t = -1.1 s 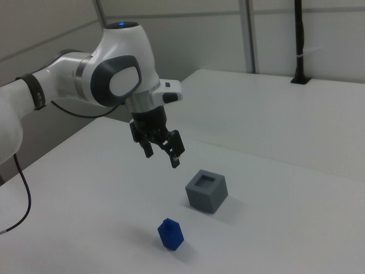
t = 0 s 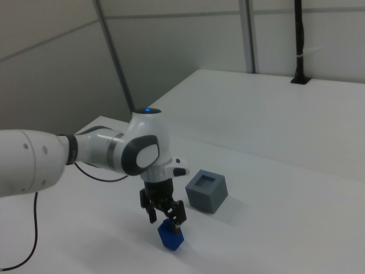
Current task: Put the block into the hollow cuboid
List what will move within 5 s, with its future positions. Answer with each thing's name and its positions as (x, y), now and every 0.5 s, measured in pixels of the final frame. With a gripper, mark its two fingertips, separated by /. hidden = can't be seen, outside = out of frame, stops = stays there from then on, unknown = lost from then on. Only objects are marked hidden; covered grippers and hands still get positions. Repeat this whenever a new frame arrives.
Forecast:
blue block: (171, 235) (170, 231) (175, 206) (182, 171) (190, 172) (198, 173) (202, 175) (200, 178) stops
gripper: (177, 233)/(156, 222) (178, 236)/(164, 229) (177, 202)/(164, 197) (192, 170)/(179, 167) (207, 164)/(194, 161) (210, 174)/(198, 170) (208, 177)/(196, 174) (210, 181)/(191, 175) (201, 173)/(178, 165) (175, 178)/(151, 170) (176, 178)/(151, 170)

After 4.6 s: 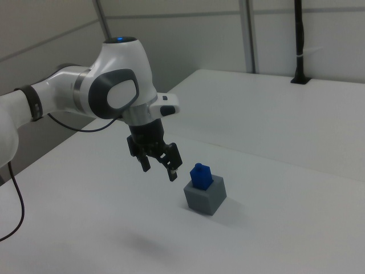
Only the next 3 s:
gripper: (174, 179)/(150, 171) (176, 176)/(152, 168) (176, 170)/(152, 162) stops

